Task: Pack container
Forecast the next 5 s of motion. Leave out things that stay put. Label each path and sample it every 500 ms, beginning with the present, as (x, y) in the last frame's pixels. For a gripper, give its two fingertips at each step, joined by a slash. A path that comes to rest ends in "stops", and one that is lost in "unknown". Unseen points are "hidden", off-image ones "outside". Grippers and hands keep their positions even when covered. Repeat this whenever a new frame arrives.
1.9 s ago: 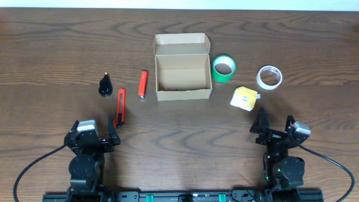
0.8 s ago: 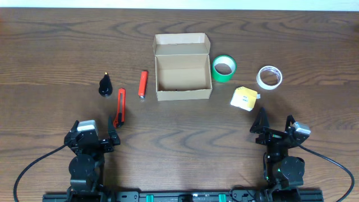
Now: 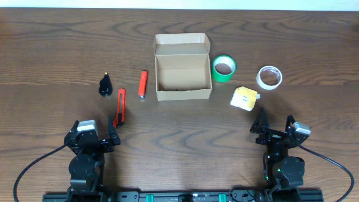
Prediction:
green tape roll: (224, 68) (224, 68) (224, 68) (224, 68) (224, 68) (224, 68) (224, 68) (224, 68) (224, 64) (223, 38) (191, 38)
robot's left gripper: (79, 122)/(109, 117) (80, 124)/(110, 119) (70, 104)/(102, 97) (60, 85)/(92, 77) (47, 97)/(77, 86) stops
robot's right gripper: (263, 108)/(289, 115) (250, 114)/(275, 118) (243, 76)/(272, 80) (231, 43)/(256, 47) (234, 45)/(256, 52) (229, 59)/(250, 63) (230, 68)/(247, 69) (229, 70)/(243, 70) (233, 72)/(234, 72) (234, 41)/(234, 41) (188, 39)/(189, 38)

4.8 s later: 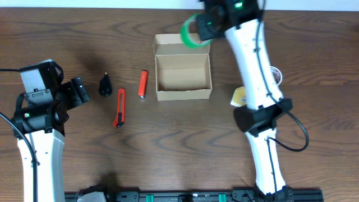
green tape roll: (196, 31) (184, 48) (172, 65) (168, 72) stops
white tape roll: (269, 77) (269, 77) (269, 77) (269, 77) (269, 77) (269, 77) (269, 78) (269, 79) (266, 76) (256, 57) (247, 38)
robot's right gripper: (207, 30)/(208, 30) (182, 54)/(182, 54) (179, 68)/(179, 68) (175, 67)/(178, 65) (176, 72)/(182, 68) (219, 30)/(230, 26) (276, 47)/(293, 49) (272, 80)/(286, 84) (271, 87)/(279, 89) (275, 90)/(275, 90) (273, 40)/(273, 40)

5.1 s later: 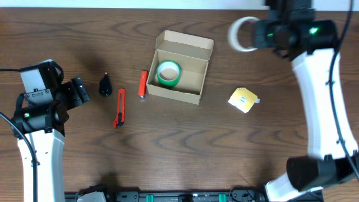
white tape roll: (245, 34) (206, 52) (174, 67) (167, 71) stops
robot's right gripper: (258, 32)/(258, 32) (187, 50)/(187, 50) (183, 60)/(183, 60) (174, 65)/(174, 65) (175, 65)/(177, 63) (175, 67)/(182, 63) (186, 47)/(196, 41) (275, 29)/(294, 26) (248, 80)/(267, 78) (238, 90)/(261, 88) (234, 88)/(254, 100)

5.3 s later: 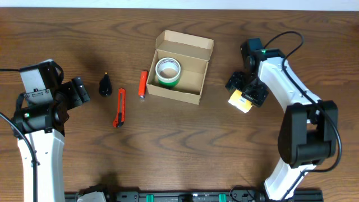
yellow sticky note pack: (243, 100) (244, 100) (244, 100) (243, 95) (241, 79) (238, 63) (203, 51) (180, 48) (171, 58) (167, 62) (164, 61)
robot's right gripper: (232, 91)/(252, 104) (233, 95)/(255, 107) (237, 95)/(254, 105) (237, 95)/(253, 104) (239, 86)/(256, 94) (237, 61)/(257, 67) (190, 51)/(213, 45) (172, 52)/(188, 36) (169, 70)/(180, 54) (158, 75)/(167, 58) (158, 75)/(166, 57)

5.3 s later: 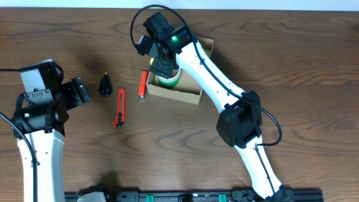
robot's right gripper: (159, 73)/(167, 55) (159, 73)/(168, 54) (158, 73)/(170, 50) (160, 72)/(171, 54) (164, 77)/(175, 58) (158, 73)/(169, 54) (157, 47)/(158, 46) (163, 42)/(163, 42) (164, 50)/(164, 50) (168, 55)/(168, 55) (145, 62)/(146, 60)

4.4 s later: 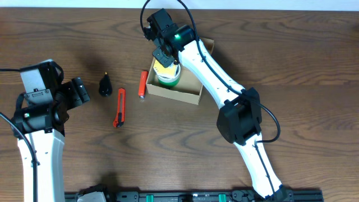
robot's left gripper: (48, 98)/(78, 87) (48, 98)/(78, 87) (48, 98)/(78, 87) (53, 98)/(82, 87) (83, 103)/(107, 93) (71, 87)/(93, 80) (88, 81)/(109, 79) (93, 81)/(113, 80) (116, 78)/(136, 83) (129, 79)/(148, 87) (135, 82)/(147, 86)
robot's right gripper: (167, 54)/(167, 54) (149, 56)/(150, 55) (144, 79)/(158, 66) (217, 28)/(246, 22) (274, 25)/(303, 31) stops

